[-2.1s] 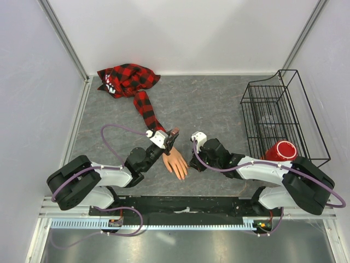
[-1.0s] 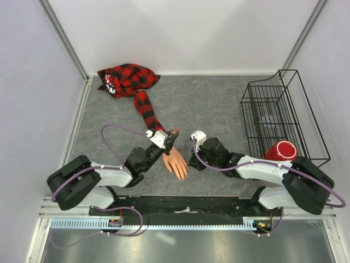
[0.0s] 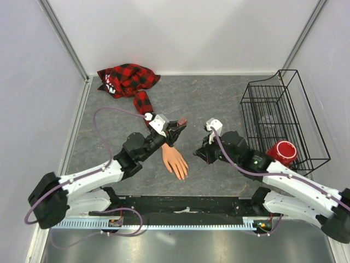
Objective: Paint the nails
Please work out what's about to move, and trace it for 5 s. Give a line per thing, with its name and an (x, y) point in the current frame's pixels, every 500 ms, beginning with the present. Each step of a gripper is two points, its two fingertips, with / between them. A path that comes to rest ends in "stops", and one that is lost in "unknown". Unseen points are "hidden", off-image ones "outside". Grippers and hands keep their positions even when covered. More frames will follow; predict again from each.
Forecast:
pink nail polish bottle: (182, 122) (176, 139) (177, 154) (176, 151) (176, 151) (177, 150) (176, 150) (173, 154) (172, 153) (172, 154) (171, 157)
white polish brush cap: (196, 153) (217, 134) (194, 130) (186, 138) (184, 140) (182, 142) (180, 143) (177, 148) (175, 149) (174, 150) (173, 153)
robot's left gripper: (183, 123)/(185, 125) (177, 141)/(178, 143) (178, 156)/(178, 158) (178, 152)/(178, 155) (178, 151)/(179, 154) (178, 151)/(179, 154) (178, 151)/(178, 154) (177, 153)/(177, 156) (175, 153)/(176, 156) (175, 154)/(176, 156) (174, 155)/(174, 158)
robot's right gripper: (196, 151)/(196, 151) (217, 132)/(217, 132) (195, 127)/(195, 127) (187, 136)/(187, 136) (182, 140)/(182, 140) (181, 141)/(181, 141) (179, 142)/(179, 142) (177, 147)/(177, 147) (177, 147)/(177, 147) (175, 149)/(175, 149) (173, 151)/(175, 149)

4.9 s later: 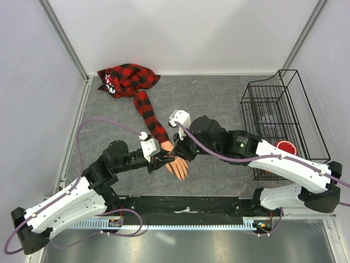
pink nail polish bottle: (171, 156) (174, 161) (177, 166) (178, 167) (175, 163) (170, 155) (169, 152) (174, 160) (177, 165) (177, 166) (174, 158)
white polish brush cap: (172, 152) (176, 157) (179, 162) (180, 163) hidden hidden hidden (176, 156) (179, 162) (179, 162) hidden
robot's left gripper: (174, 156)/(174, 158) (176, 154)/(176, 157) (180, 166)/(180, 168) (180, 169)/(180, 172) (179, 168)/(179, 171) (171, 155)/(172, 157) (172, 150)/(174, 153) (179, 163)/(179, 166) (180, 166)/(180, 169) (180, 168)/(180, 170) (177, 159)/(178, 162)
robot's right gripper: (174, 151)/(175, 150) (176, 155)/(188, 141) (180, 162)/(183, 149) (180, 167)/(182, 156) (178, 163)/(178, 163) (173, 149)/(173, 149) (167, 148)/(177, 142) (175, 160)/(181, 147) (180, 168)/(182, 157) (179, 165)/(180, 159) (176, 158)/(177, 155)

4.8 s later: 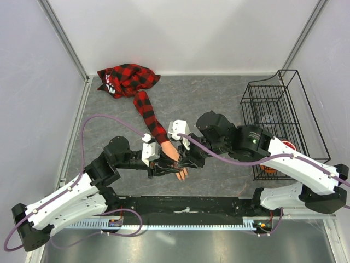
pink nail polish bottle: (177, 167) (169, 153) (165, 148) (169, 150) (173, 153) (173, 155) (172, 156) (171, 144) (169, 134) (171, 139) (172, 145)
white polish brush cap: (179, 162) hidden hidden (170, 145) (172, 146) (173, 148) (171, 147) hidden hidden hidden (172, 138)
robot's left gripper: (180, 167)/(180, 170) (171, 150)/(172, 153) (167, 145)/(169, 147) (174, 150)/(175, 152) (175, 154)/(175, 156) (176, 158)/(176, 160) (174, 157)/(174, 160) (172, 133)/(173, 135) (175, 131)/(176, 134) (174, 133)/(176, 135) (176, 149)/(177, 151)
robot's right gripper: (178, 164)/(179, 161) (170, 148)/(172, 146) (163, 145)/(175, 138) (181, 152)/(189, 136) (174, 159)/(176, 145) (170, 154)/(170, 146) (169, 149)/(169, 149) (167, 127)/(167, 127) (172, 125)/(174, 124) (164, 130)/(182, 120) (178, 143)/(184, 128)

